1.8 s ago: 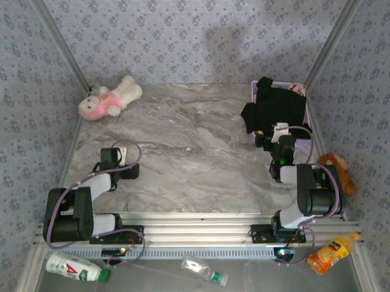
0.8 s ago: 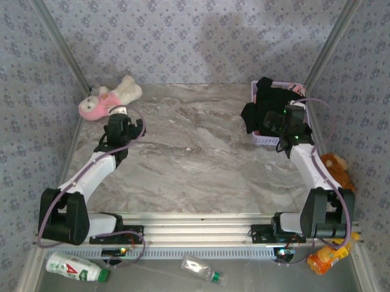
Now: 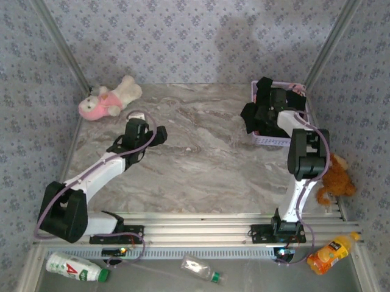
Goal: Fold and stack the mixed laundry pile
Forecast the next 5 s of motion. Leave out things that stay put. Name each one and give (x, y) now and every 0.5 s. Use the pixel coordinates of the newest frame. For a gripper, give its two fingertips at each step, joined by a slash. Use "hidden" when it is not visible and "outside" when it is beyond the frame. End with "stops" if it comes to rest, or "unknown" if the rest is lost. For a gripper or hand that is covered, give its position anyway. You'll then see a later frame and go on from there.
black T-shirt with blue star: (276, 110) (281, 108) (261, 94) (215, 105) (195, 150) (196, 148) (197, 147) (198, 146) (199, 144) (197, 141) (196, 139)
robot's left gripper: (142, 135)/(161, 130) (143, 138)/(162, 133) (147, 135)/(166, 130) (133, 133)/(151, 123) (126, 140)/(145, 131) (149, 156)/(164, 152) (153, 161)/(166, 161) (156, 159)/(156, 159) (150, 149)/(151, 149) (128, 114)/(128, 114) (126, 124)/(142, 116)
robot's right gripper: (261, 115)/(273, 121) (282, 102)/(282, 103) (272, 60)/(272, 60) (236, 40)/(236, 40) (225, 120)/(240, 123) (203, 154)/(218, 153) (202, 160)/(206, 160) (215, 154)/(217, 154) (240, 150)/(242, 150) (244, 153)/(245, 153) (231, 148)/(241, 149)

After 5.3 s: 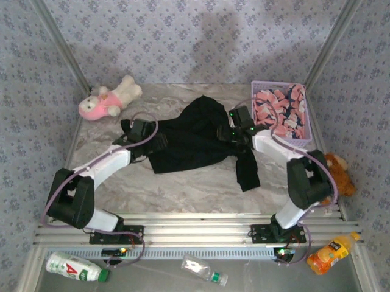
black T-shirt with blue star: (196, 139) (196, 139) (197, 139) (197, 139) (196, 139) (188, 141) (186, 143) (187, 142) (191, 141) stops
robot's left gripper: (147, 146)/(162, 141) (150, 165)/(161, 161) (128, 166)/(137, 162) (142, 164)/(156, 159) (152, 165)/(154, 165) (128, 155)/(129, 155) (131, 164)/(131, 164) (129, 161)/(129, 161) (127, 151)/(128, 151) (129, 152)/(129, 152) (131, 155)/(131, 155)
robot's right gripper: (221, 133)/(233, 134) (226, 129)/(227, 130) (246, 121)/(248, 121) (236, 118)/(247, 120) (240, 137)/(252, 139) (241, 144)/(252, 146) (216, 153)/(227, 152) (230, 148)/(230, 148) (259, 145)/(264, 146) (239, 159)/(251, 160) (224, 182)/(233, 182)

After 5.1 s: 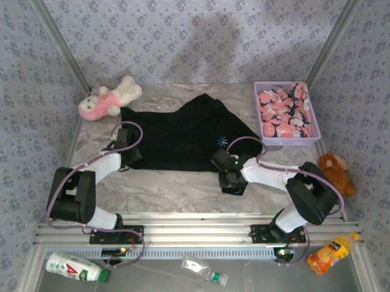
black T-shirt with blue star: (192, 141) (192, 141) (195, 141) (197, 140) stops
robot's left gripper: (131, 155)/(131, 155) (127, 155)/(127, 155) (125, 145)/(126, 145) (122, 149)/(135, 142) (130, 155)/(130, 155) (131, 121)/(141, 117) (125, 146)/(140, 138) (134, 143)/(136, 143) (129, 136)/(130, 135) (125, 145)/(135, 140) (130, 138)/(137, 134)
robot's right gripper: (225, 182)/(233, 182) (235, 178)/(235, 178) (258, 179)/(258, 179) (246, 180)/(258, 186) (250, 182)/(257, 185) (254, 184)/(257, 185) (253, 184)/(257, 185) (255, 184)/(256, 184) (255, 183)/(256, 184) (253, 182)/(256, 183) (246, 173)/(249, 174)

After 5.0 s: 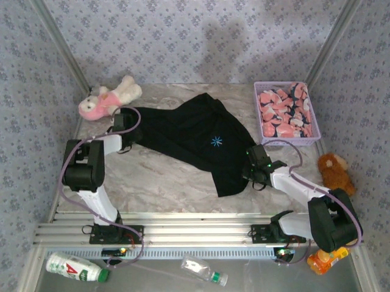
black T-shirt with blue star: (199, 138) (198, 138) (195, 139) (194, 139) (187, 120) (187, 116) (195, 131) (194, 113) (191, 87) (188, 120) (188, 137)
robot's left gripper: (131, 138)/(137, 134) (132, 137)/(132, 137) (133, 136)/(133, 136) (135, 147)/(135, 147) (134, 109)/(134, 108) (102, 49)/(102, 48) (129, 124)/(129, 124) (138, 136)/(138, 136) (116, 37)/(117, 37) (124, 139)/(124, 139) (110, 149)/(124, 138)
robot's right gripper: (246, 173)/(249, 174) (246, 172)/(249, 174) (245, 171)/(250, 174) (246, 172)/(248, 173) (241, 131)/(241, 131) (265, 49)/(265, 49) (252, 115)/(252, 115) (237, 141)/(238, 141) (264, 35)/(265, 35) (253, 139)/(254, 139) (254, 147)/(263, 151)

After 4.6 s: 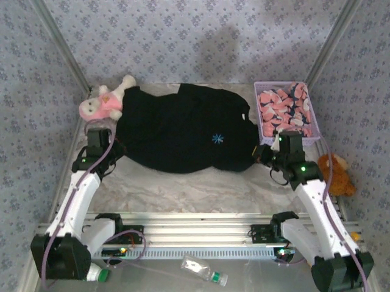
black T-shirt with blue star: (188, 129) (188, 140) (188, 150) (188, 141) (187, 137) stops
robot's left gripper: (120, 147)/(120, 147) (112, 146)/(125, 135) (133, 146)/(144, 139) (135, 133)/(146, 126) (130, 127)/(146, 117) (120, 146)/(137, 134) (107, 157)/(122, 142) (111, 159)/(121, 148) (118, 158)/(122, 153) (124, 160)/(125, 159) (121, 159)/(121, 159)
robot's right gripper: (255, 151)/(257, 152) (248, 145)/(257, 149) (227, 147)/(236, 150) (233, 128)/(241, 132) (226, 122)/(237, 126) (229, 172)/(246, 174) (233, 193)/(243, 195) (243, 190)/(243, 190) (240, 181)/(240, 181) stops

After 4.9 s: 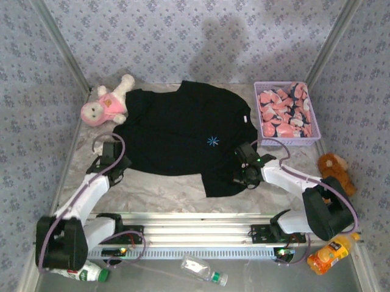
black T-shirt with blue star: (186, 137) (186, 137) (186, 137) (185, 138) (185, 138) (183, 137) (182, 137) (183, 137) (183, 137) (184, 133) (183, 124)
robot's left gripper: (119, 163)/(121, 161) (121, 160)/(121, 160) (123, 181)/(123, 181) (120, 143)/(125, 139) (134, 136)/(138, 133) (129, 132)/(140, 125) (110, 154)/(123, 144) (106, 177)/(111, 167) (109, 168)/(109, 168) (107, 151)/(107, 151) (105, 141)/(105, 140)
robot's right gripper: (239, 179)/(239, 179) (238, 177)/(238, 177) (241, 174)/(241, 174) (243, 175)/(243, 175) (244, 175)/(244, 175) (245, 178)/(245, 178) (244, 184)/(244, 184) (246, 183)/(246, 184) (245, 184)/(245, 184) (239, 162)/(239, 162) (229, 123)/(229, 123)

